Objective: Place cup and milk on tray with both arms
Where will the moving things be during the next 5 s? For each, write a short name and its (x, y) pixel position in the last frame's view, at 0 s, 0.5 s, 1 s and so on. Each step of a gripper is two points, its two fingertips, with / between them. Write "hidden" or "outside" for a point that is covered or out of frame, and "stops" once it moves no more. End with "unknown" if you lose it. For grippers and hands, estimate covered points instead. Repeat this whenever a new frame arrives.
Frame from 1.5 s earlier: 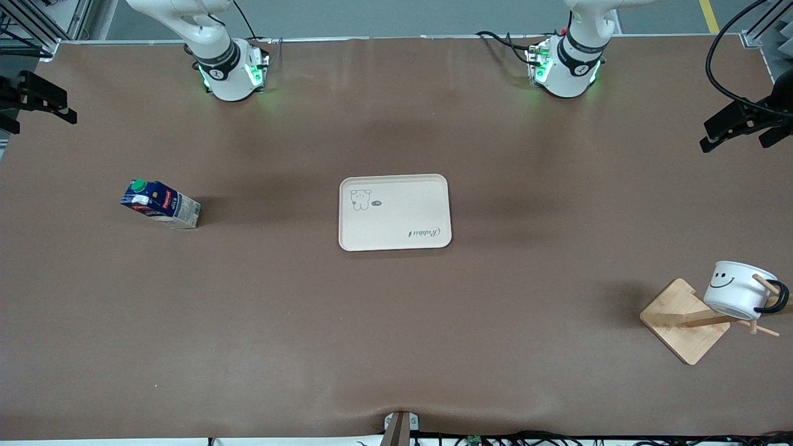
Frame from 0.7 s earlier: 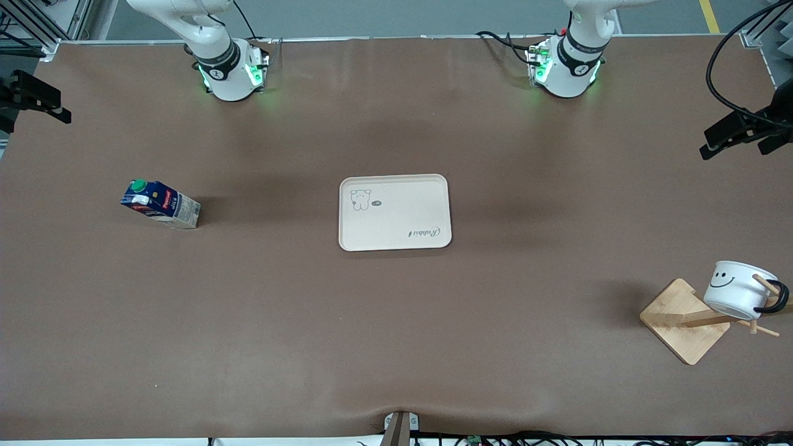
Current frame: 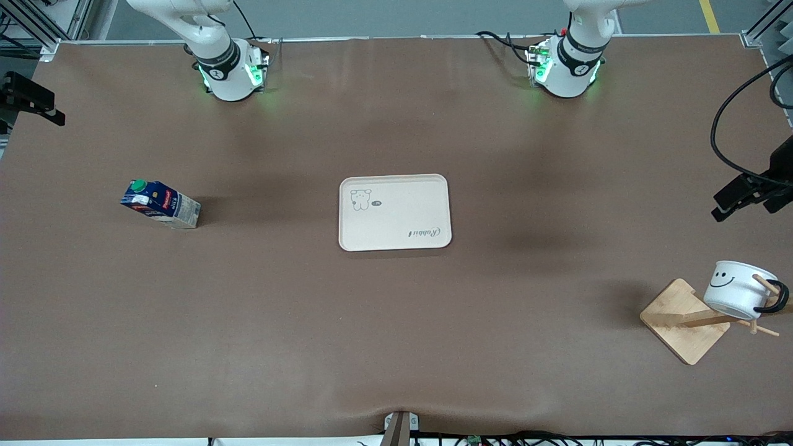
blue milk carton: (162, 204) (162, 204) (162, 204) (162, 204) (162, 204) (162, 204) (162, 204) (162, 204) (162, 204) (155, 202) (142, 198)
white smiley mug: (741, 290) (741, 290) (741, 290) (741, 290) (741, 290) (742, 291) (735, 291) (694, 274) (615, 244) hidden hidden
robot's left gripper: (718, 217)/(767, 209) (737, 235)/(781, 223) (713, 236)/(752, 223) (710, 255)/(746, 242) (714, 270)/(749, 257) (716, 273)/(736, 266) (703, 276)/(706, 275) (667, 263)/(670, 262) (595, 224)/(599, 223) (496, 195)/(500, 194) (430, 187)/(433, 186)
robot's right gripper: (9, 129)/(63, 121) (9, 145)/(63, 137) (17, 161)/(69, 154) (41, 184)/(88, 178) (56, 193)/(98, 189) (92, 192)/(129, 189) (116, 187)/(149, 190) (127, 188)/(159, 192) (127, 189)/(158, 194) (136, 190)/(157, 193) (123, 186)/(144, 188)

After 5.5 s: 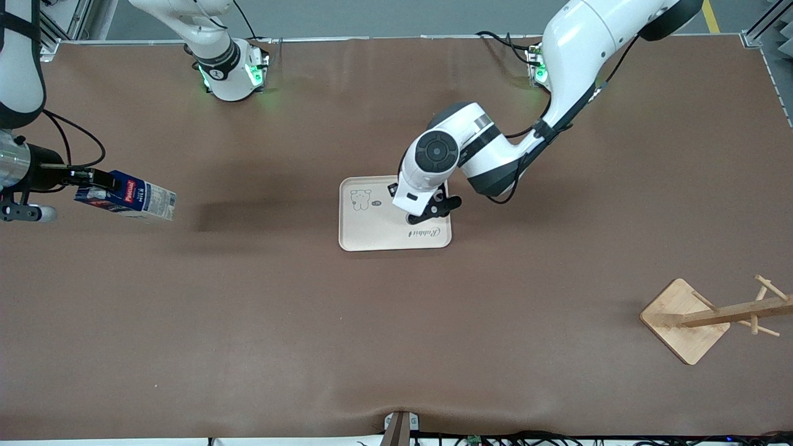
blue milk carton: (128, 195) (172, 195) (248, 194) (316, 200) (357, 201) (366, 198) stops
robot's left gripper: (410, 187)/(412, 186) (410, 188)/(413, 187) (403, 194)/(420, 187) (420, 217)/(453, 202) (506, 242)/(545, 229) (573, 240)/(617, 224) (624, 214)/(675, 199) (645, 199)/(701, 188) (680, 167)/(739, 163) (684, 139)/(741, 134) (679, 131)/(735, 126)
robot's right gripper: (95, 183)/(119, 185) (128, 184)/(153, 182) (228, 175)/(254, 176) (304, 186)/(328, 190) (347, 187)/(370, 189) (349, 188)/(372, 189) (347, 190)/(375, 191) (342, 190)/(377, 193) (330, 186)/(367, 191) (275, 177)/(317, 186) (179, 176)/(221, 193)

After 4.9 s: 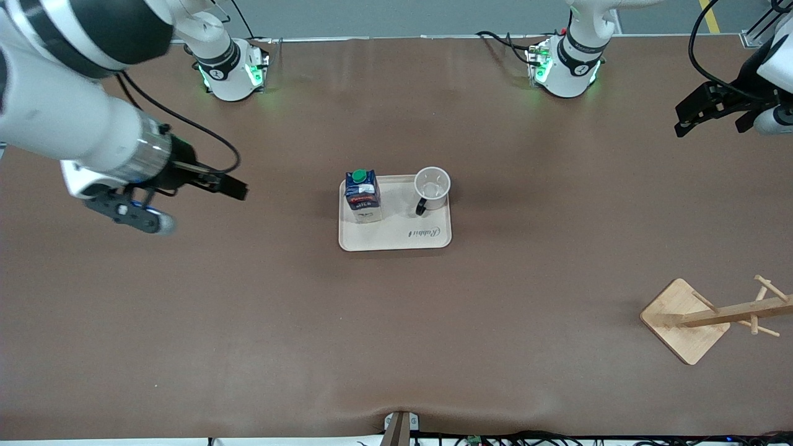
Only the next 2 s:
robot's right gripper: (203, 178)/(245, 194) (80, 169)/(124, 186) (41, 165)/(81, 181) (29, 150)/(77, 166) (6, 141)/(58, 153)

